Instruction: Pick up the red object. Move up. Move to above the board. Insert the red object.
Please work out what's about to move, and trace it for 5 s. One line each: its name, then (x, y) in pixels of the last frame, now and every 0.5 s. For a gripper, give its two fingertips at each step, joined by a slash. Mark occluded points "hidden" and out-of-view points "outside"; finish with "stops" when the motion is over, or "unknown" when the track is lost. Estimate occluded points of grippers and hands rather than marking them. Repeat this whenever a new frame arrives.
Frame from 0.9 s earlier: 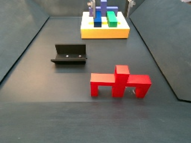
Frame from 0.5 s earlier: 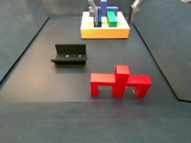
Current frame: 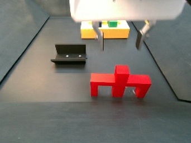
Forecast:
red three-legged block: (121, 81) (121, 81) (121, 81) (121, 81) (121, 81) (125, 79) (125, 78) (125, 76) (130, 60) (141, 21) (136, 5)
gripper: (102, 47)/(135, 46) (106, 69)/(139, 68) (106, 74)/(137, 74) (107, 75)/(138, 75) (108, 76)/(139, 75) (117, 73)/(131, 73) (117, 72)/(130, 71) (116, 72)/(129, 71) (119, 59)/(134, 59) (130, 8)/(151, 8) outside

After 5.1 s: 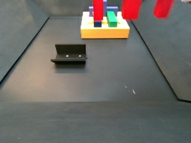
red three-legged block: (134, 3) hidden hidden hidden hidden hidden (104, 7) (105, 8) (105, 8) (105, 13) (105, 14)
gripper: outside outside outside outside outside outside outside (100, 1)/(108, 0) (100, 1)/(108, 1) (100, 6)/(108, 6) (100, 7)/(108, 7)

